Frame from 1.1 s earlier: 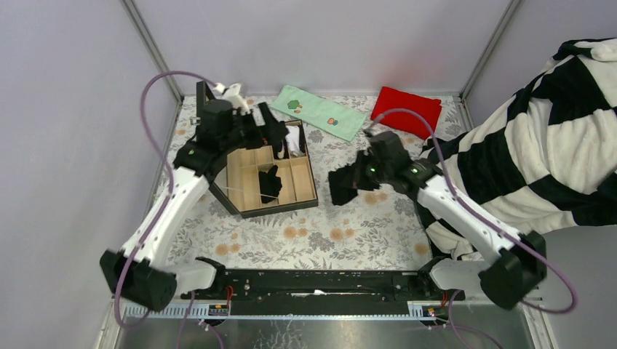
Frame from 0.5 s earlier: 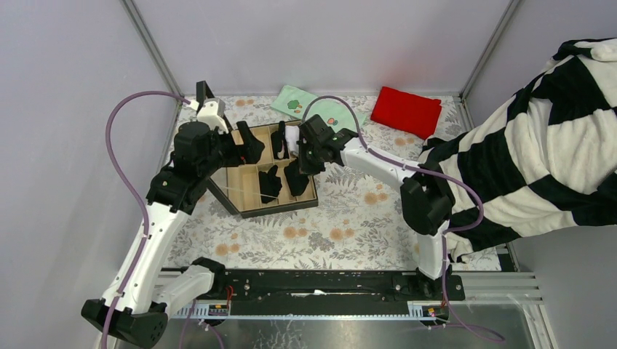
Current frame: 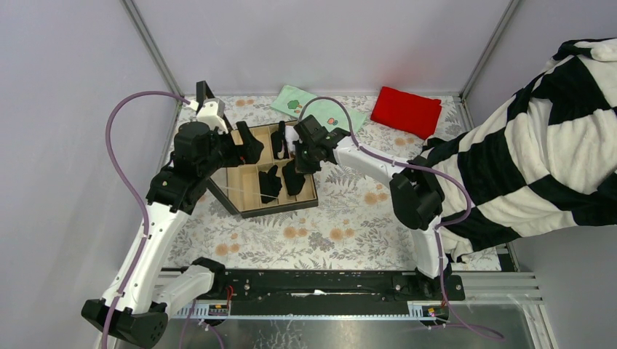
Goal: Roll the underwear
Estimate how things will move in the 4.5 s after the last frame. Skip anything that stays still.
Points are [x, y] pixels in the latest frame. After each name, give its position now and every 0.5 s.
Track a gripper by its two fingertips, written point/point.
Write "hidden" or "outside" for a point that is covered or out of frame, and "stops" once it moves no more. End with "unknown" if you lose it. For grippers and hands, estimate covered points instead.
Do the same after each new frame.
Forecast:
robot's left gripper: [234, 145]/[261, 143] [235, 148]/[261, 146] [235, 148]/[262, 146] [236, 148]/[263, 146] [236, 151]/[263, 149] [236, 151]/[262, 149] [231, 156]/[257, 154] [223, 175]/[248, 175] [219, 185]/[243, 188] [224, 189]/[246, 191]
robot's right gripper: [295, 176]/[295, 176] [289, 177]/[289, 177] [287, 180]/[287, 180] [284, 182]/[286, 182] [283, 182]/[292, 181] [289, 175]/[302, 173] [308, 178]/[324, 175] [336, 194]/[356, 188] [352, 199]/[375, 192] [353, 206]/[377, 197]

